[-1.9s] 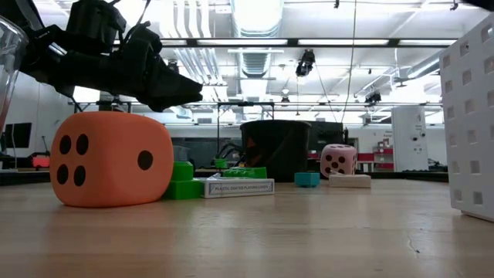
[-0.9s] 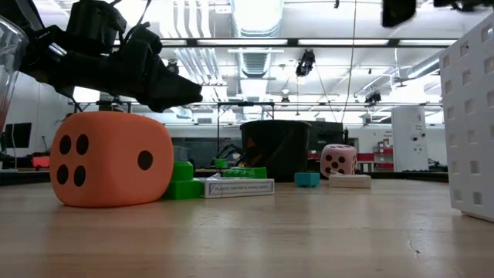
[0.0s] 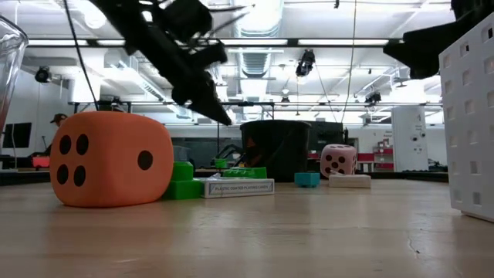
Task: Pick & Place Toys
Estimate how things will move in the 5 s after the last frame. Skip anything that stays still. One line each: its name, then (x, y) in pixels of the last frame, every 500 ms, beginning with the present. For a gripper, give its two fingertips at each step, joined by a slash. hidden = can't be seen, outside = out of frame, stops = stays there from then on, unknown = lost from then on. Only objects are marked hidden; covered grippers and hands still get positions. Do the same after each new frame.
long green toy brick: (245, 175) (245, 175) (245, 175) (242, 175) (252, 154) (269, 117) (290, 73) (306, 32) (308, 20) (306, 26) (306, 30)
robot's left gripper: (229, 122)/(228, 126) (244, 147)/(233, 156) (251, 162)/(239, 172) (247, 179)/(233, 187) (240, 181)/(233, 186) (255, 151)/(250, 154) (304, 69)/(303, 65) (319, 20)/(318, 12) (318, 17)/(316, 8) (316, 13)/(314, 4) (315, 23)/(315, 14)
robot's right gripper: (401, 40)/(385, 51) (398, 50)/(382, 61) (396, 52)/(380, 63) (395, 53)/(379, 64) (394, 53)/(379, 64) (394, 53)/(379, 64) (389, 26)/(376, 42) (347, 6)/(343, 23) (303, 2)/(300, 18) outside/(299, 14) (283, 7)/(283, 22)

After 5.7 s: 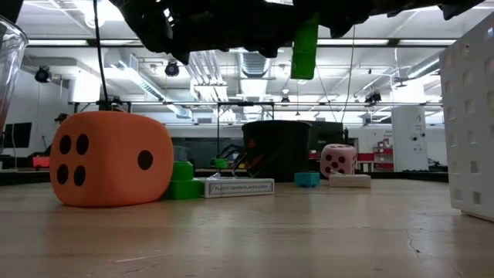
robot's left gripper: (315, 20)/(312, 12) (277, 50)/(265, 34) (261, 55)/(251, 40) (261, 58)/(252, 44) (261, 60)/(252, 45) (276, 93)/(275, 82) (295, 109)/(300, 101) (306, 150)/(313, 155) (301, 167)/(313, 168) (300, 183)/(317, 182) (298, 182)/(309, 183)
robot's right gripper: (296, 2)/(293, 11) outside outside outside outside outside outside outside outside outside outside

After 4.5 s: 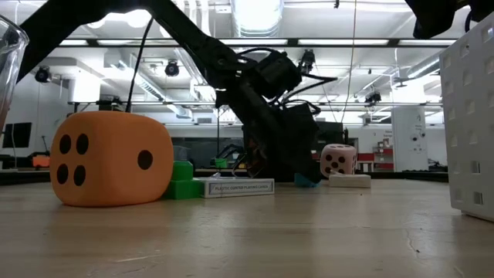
small blue toy brick: (306, 179) (303, 178) (303, 178) (320, 158) hidden hidden hidden hidden hidden hidden hidden
robot's left gripper: (300, 183)/(317, 182) (298, 182)/(309, 183) (297, 184)/(304, 186) (315, 161)/(322, 161) (335, 82)/(341, 75) outside outside outside outside (400, 27)/outside (240, 132)/(241, 120)

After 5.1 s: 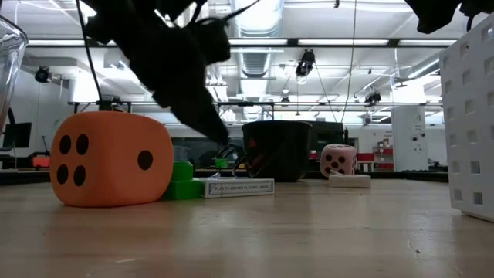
large orange foam die: (112, 159) (104, 159) (70, 159) (48, 157) (43, 156) (47, 151) (59, 149) (61, 148) (36, 155) (31, 157) (31, 157)
robot's left gripper: (228, 144)/(227, 139) (198, 150)/(194, 155) (175, 156)/(160, 165) (188, 156)/(156, 167) (180, 167)/(150, 173) (177, 173)/(153, 180) (173, 177)/(143, 183) (206, 125)/(197, 138) (197, 139)/(188, 154) (192, 172)/(173, 190) (204, 150)/(188, 172)

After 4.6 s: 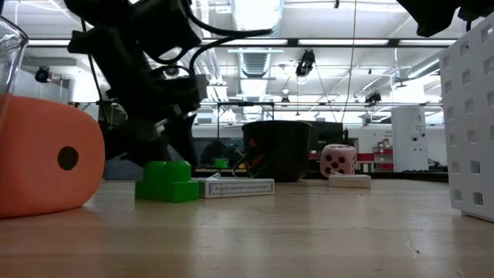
square green toy block with large studs: (167, 183) (167, 183) (167, 183) (167, 183) (167, 183) (167, 183) (167, 183) (188, 151) (210, 119) (233, 88) (263, 58)
large orange foam die: (31, 157) (31, 157) (18, 156) (5, 155) stops
robot's left gripper: (196, 165)/(179, 185) (203, 154)/(183, 175) (203, 145)/(184, 161) (192, 148)/(156, 161) (177, 170)/(133, 180) (174, 177)/(144, 183) (169, 179)/(137, 185) (161, 180)/(149, 182) (172, 153)/(162, 154) (243, 70)/(237, 65) (282, 22)/(284, 16)
robot's right gripper: outside outside outside outside outside outside outside outside outside outside/(386, 4) outside/(356, 20)

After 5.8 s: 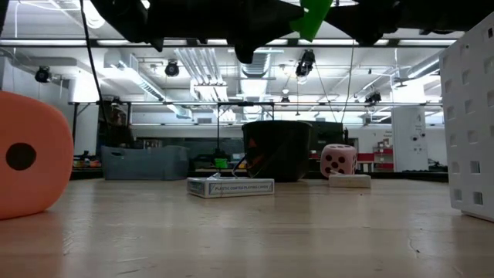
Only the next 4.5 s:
robot's left gripper: (302, 23)/(304, 15) (303, 20)/(304, 12) (303, 20)/(304, 11) (296, 29)/(292, 4) (282, 68)/(275, 48) (275, 82)/(266, 65) (275, 84)/(267, 67) (279, 54)/(275, 29) (243, 66)/(239, 45) (225, 98)/(226, 85)
robot's right gripper: outside/(318, 14) outside/(311, 10) outside/(307, 4) outside outside outside outside outside outside outside

